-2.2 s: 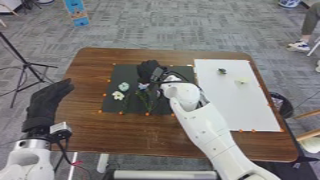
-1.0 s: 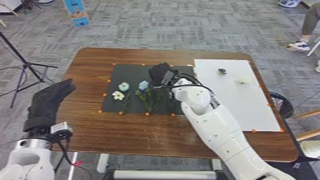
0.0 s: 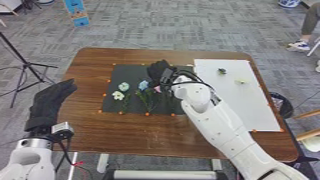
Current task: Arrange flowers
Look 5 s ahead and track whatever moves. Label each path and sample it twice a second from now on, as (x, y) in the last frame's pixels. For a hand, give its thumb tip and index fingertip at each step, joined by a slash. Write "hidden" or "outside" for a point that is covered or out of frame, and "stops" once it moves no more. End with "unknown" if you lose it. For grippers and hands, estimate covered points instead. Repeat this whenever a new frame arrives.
large cream-white flower: (242, 80) (242, 80) hidden (242, 80) (241, 78) (240, 75) (232, 70) (197, 57) (177, 74) (171, 78) (171, 79)
right robot hand: (149, 85)/(149, 75) (159, 68)/(162, 54) (199, 58)/(205, 43) (227, 71)/(235, 56) (230, 73)/(237, 62) (233, 75)/(239, 67) (229, 74)/(233, 68) (197, 60)/(198, 53) (178, 78)/(174, 71) (170, 82)/(169, 75) (171, 82)/(170, 73)

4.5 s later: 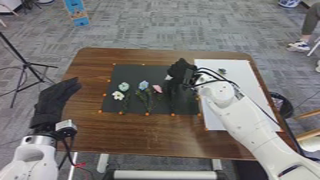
dark blue-grey flower: (222, 71) hidden hidden hidden hidden hidden hidden hidden hidden (190, 93) hidden
right robot hand: (170, 82)/(169, 75) (171, 82)/(170, 73) (172, 82)/(170, 72) (173, 82)/(171, 70) (194, 70)/(201, 55) (206, 76)/(217, 62) (217, 73)/(223, 65) (206, 78)/(210, 71) (196, 83)/(197, 76) (186, 89)/(185, 82) (178, 95)/(177, 87)

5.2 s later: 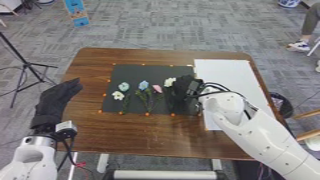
left robot hand: (42, 94)/(79, 78) (43, 95)/(80, 79) (45, 95)/(81, 80) (46, 99)/(82, 84) (52, 101)/(88, 86) (51, 101)/(87, 87) (49, 100)/(86, 85) (48, 98)/(85, 83) (47, 94)/(83, 81) (41, 83)/(80, 70) (33, 69)/(77, 56)
right robot hand: (174, 97)/(174, 89) (171, 94)/(177, 83) (192, 78)/(189, 65) (221, 69)/(210, 53) (280, 54)/(252, 34) (275, 63)/(245, 45) (273, 62)/(239, 48) (271, 62)/(234, 50) (270, 65)/(238, 50) (269, 66)/(239, 51) (269, 67)/(238, 54)

